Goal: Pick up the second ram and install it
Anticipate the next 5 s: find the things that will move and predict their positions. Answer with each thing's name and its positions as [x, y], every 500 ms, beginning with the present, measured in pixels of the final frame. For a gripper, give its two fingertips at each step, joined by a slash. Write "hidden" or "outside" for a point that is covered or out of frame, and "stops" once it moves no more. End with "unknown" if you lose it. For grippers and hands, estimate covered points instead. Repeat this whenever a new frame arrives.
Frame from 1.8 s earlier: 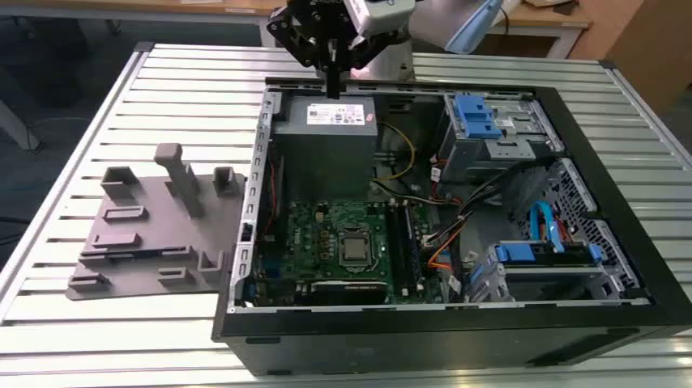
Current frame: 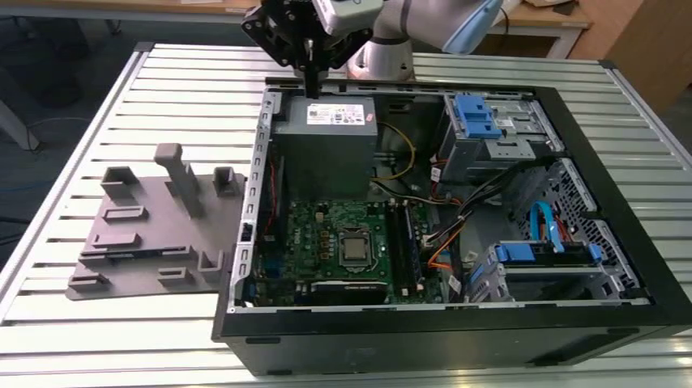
gripper: [314, 94]/[314, 94] [307, 94]/[307, 94] [299, 94]/[299, 94] [291, 94]/[291, 94] [283, 94]/[283, 94] [272, 95]/[272, 95] [260, 96]/[260, 96] [246, 96]/[246, 96] [239, 99]/[239, 99] [234, 104]/[234, 104] [227, 110]/[227, 110]

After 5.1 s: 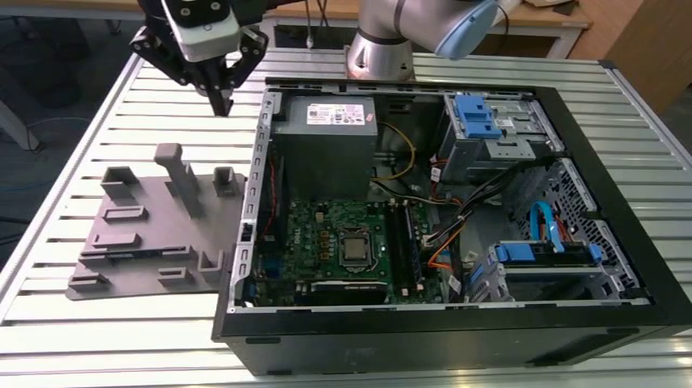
gripper: [225, 112]/[225, 112] [218, 120]/[218, 120] [213, 130]/[213, 130] [210, 142]/[210, 142] [208, 153]/[208, 153] [206, 163]/[206, 163] [200, 172]/[200, 172] [187, 178]/[187, 178] [179, 184]/[179, 184] [173, 188]/[173, 188] [169, 193]/[169, 193]

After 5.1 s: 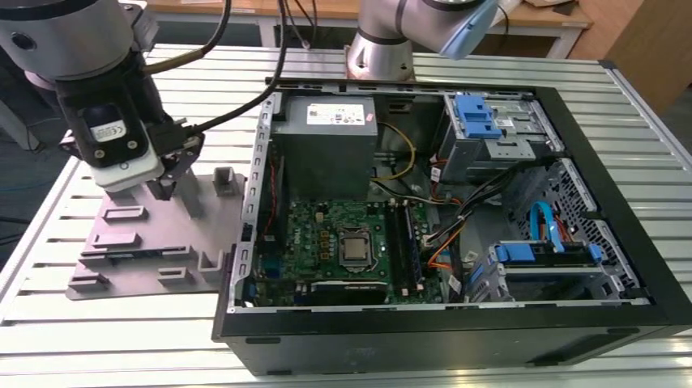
gripper: [167, 194]/[167, 194] [155, 199]/[155, 199] [147, 204]/[147, 204] [137, 210]/[137, 210] [131, 219]/[131, 219] [129, 226]/[129, 226] [124, 230]/[124, 230] [122, 234]/[122, 234] [124, 237]/[124, 237] [125, 241]/[125, 241] [127, 244]/[127, 244]

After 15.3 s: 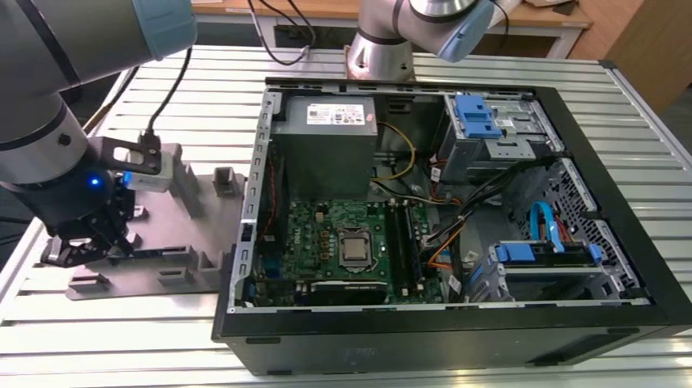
gripper: [123, 253]/[123, 253] [124, 251]/[124, 251] [125, 251]/[125, 251] [125, 251]/[125, 251] [125, 251]/[125, 252] [128, 245]/[122, 258] [131, 247]/[126, 259] [134, 247]/[129, 259] stops

